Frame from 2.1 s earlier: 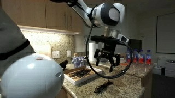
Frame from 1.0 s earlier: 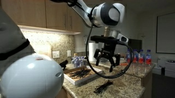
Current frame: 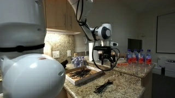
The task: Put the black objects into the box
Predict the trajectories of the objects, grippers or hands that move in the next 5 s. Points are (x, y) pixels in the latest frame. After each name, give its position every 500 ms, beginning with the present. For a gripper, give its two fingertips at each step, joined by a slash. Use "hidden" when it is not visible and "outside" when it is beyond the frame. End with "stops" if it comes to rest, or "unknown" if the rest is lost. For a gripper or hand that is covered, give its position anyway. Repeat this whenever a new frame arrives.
gripper: (111, 67)/(103, 65) (112, 70)/(104, 67) (108, 79)/(100, 76) (108, 87)/(100, 83) (108, 89)/(99, 86) (109, 88)/(100, 85) (110, 88)/(102, 85) (106, 86)/(103, 85) (104, 86)/(104, 85) stops

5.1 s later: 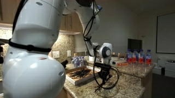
bundle of black zip ties: (103, 84) (97, 77) (90, 68) (88, 68) (85, 70) (83, 72) stops
gripper: (104, 84)/(103, 84) (103, 81)/(102, 80) (91, 68)/(90, 68) (90, 64)/(89, 64) (87, 68)/(87, 68) (83, 67)/(83, 68) (85, 64)/(81, 65) (87, 63)/(81, 63) (85, 63)/(77, 62) (88, 65)/(81, 64) (101, 71)/(92, 68)

